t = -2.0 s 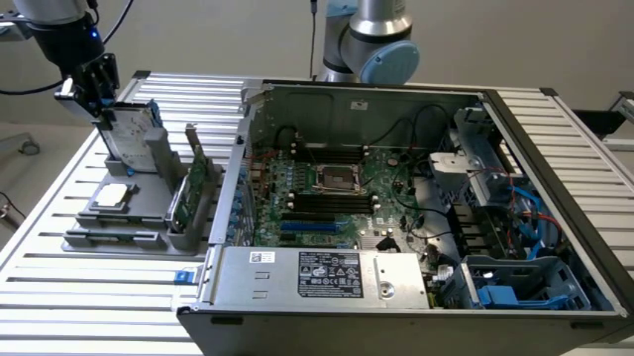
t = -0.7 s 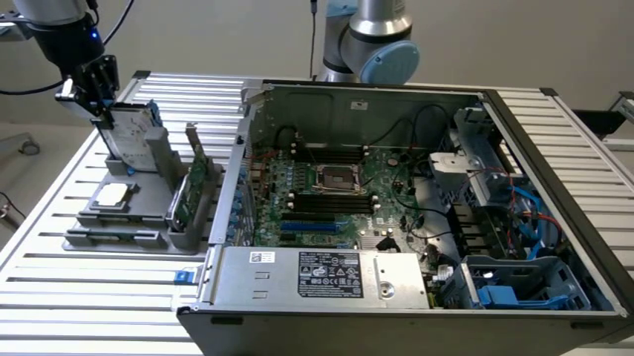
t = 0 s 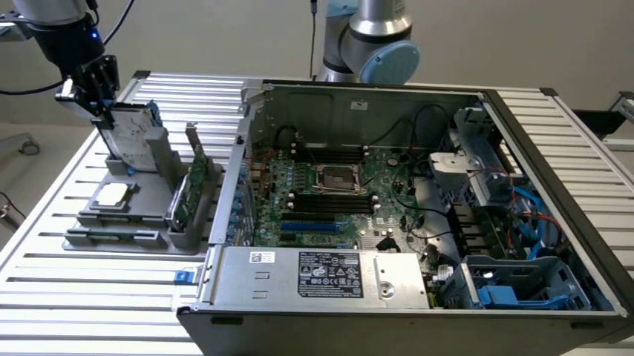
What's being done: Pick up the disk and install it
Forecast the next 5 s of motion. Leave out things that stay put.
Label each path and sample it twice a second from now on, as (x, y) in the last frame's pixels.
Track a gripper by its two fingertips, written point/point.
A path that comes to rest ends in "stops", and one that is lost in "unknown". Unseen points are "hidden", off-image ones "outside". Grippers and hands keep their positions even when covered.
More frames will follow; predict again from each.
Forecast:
hard disk in blue caddy: (136, 138) (136, 138) (136, 138) (136, 138) (136, 138) (136, 138) (136, 137) (132, 130) (129, 122) (125, 114) (122, 107)
gripper: (114, 120)/(109, 128) (114, 119)/(109, 128) (114, 119)/(109, 128) (115, 119)/(109, 128) (115, 119)/(109, 127) (115, 119)/(109, 127) (115, 118)/(109, 127) (115, 117)/(109, 125) (111, 110)/(105, 118) (105, 99)/(99, 107) (100, 87)/(93, 95)

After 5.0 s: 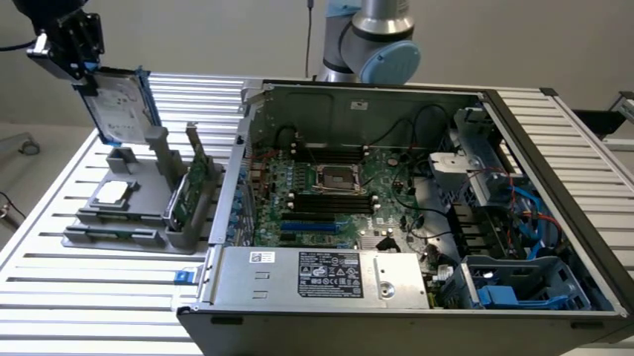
hard disk in blue caddy: (122, 107) (119, 95) (116, 83) (122, 71) (130, 61) (142, 54) (156, 49) (170, 46) (186, 45) (201, 45) (217, 45)
gripper: (100, 87)/(93, 95) (94, 75)/(86, 83) (91, 61)/(83, 69) (95, 48)/(87, 55) (105, 36)/(97, 43) (117, 27)/(110, 35) (130, 21)/(123, 28) (145, 16)/(139, 23) (160, 15)/(155, 22) (177, 15)/(171, 22) (193, 15)/(189, 22)

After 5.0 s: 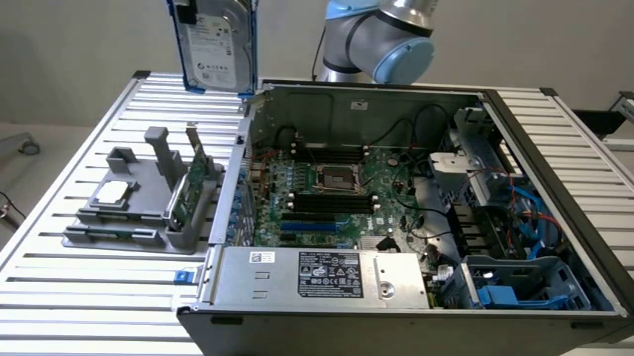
hard disk in blue caddy: (217, 45) (232, 47) (248, 48) (264, 50) (280, 51) (296, 53) (312, 54) (329, 55) (343, 57) (357, 58) (371, 58)
gripper: (193, 15)/(189, 22) (210, 16)/(205, 23) (225, 18)/(222, 25) (242, 20)/(239, 28) (258, 22)/(255, 30) (275, 24)/(273, 32) (291, 26)/(290, 34) (308, 28)/(307, 36) (322, 30)/(322, 39) (335, 33)/(335, 42) (347, 35)/(348, 44)

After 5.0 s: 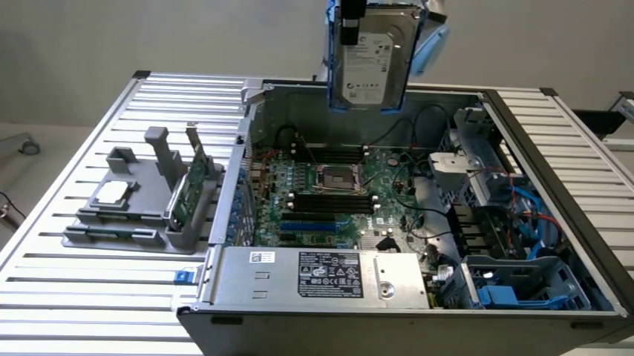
hard disk in blue caddy: (371, 58) (384, 60) (399, 62) (414, 65) (430, 69) (446, 74) (461, 79) (476, 85) (490, 90) (504, 95) (515, 104)
gripper: (347, 35)/(348, 44) (359, 36)/(361, 45) (374, 39)/(376, 48) (389, 42)/(392, 51) (404, 45)/(407, 55) (420, 50)/(424, 60) (434, 55)/(439, 66) (451, 61)/(456, 71) (465, 66)/(471, 77) (478, 70)/(485, 82) (488, 79)/(495, 91)

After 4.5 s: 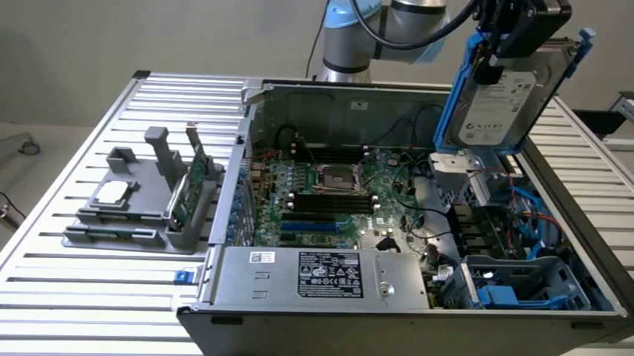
hard disk in blue caddy: (504, 95) (515, 104) (525, 114) (534, 124) (544, 134) (556, 145) (567, 156) (577, 169) (587, 183) (594, 196) (590, 204)
gripper: (478, 70)/(485, 82) (488, 79)/(495, 91) (497, 89)/(505, 102) (506, 99)/(515, 114) (517, 108)/(527, 124) (529, 116)/(540, 133) (542, 125)/(554, 143) (554, 134)/(567, 154) (566, 150)/(581, 172) (576, 164)/(593, 189) (579, 172)/(595, 197)

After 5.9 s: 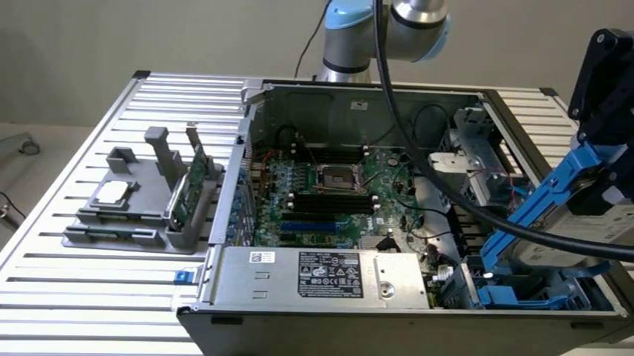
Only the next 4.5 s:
hard disk in blue caddy: (584, 217) (577, 222) (570, 226) (568, 228) (571, 227) (572, 227) (569, 228) (566, 227) stops
gripper: (567, 185)/(583, 210) (560, 192)/(575, 217) (554, 199)/(567, 223) (549, 199)/(562, 223) (553, 198)/(566, 222) (555, 198)/(569, 222) (552, 200)/(566, 224) (548, 198)/(561, 221) stops

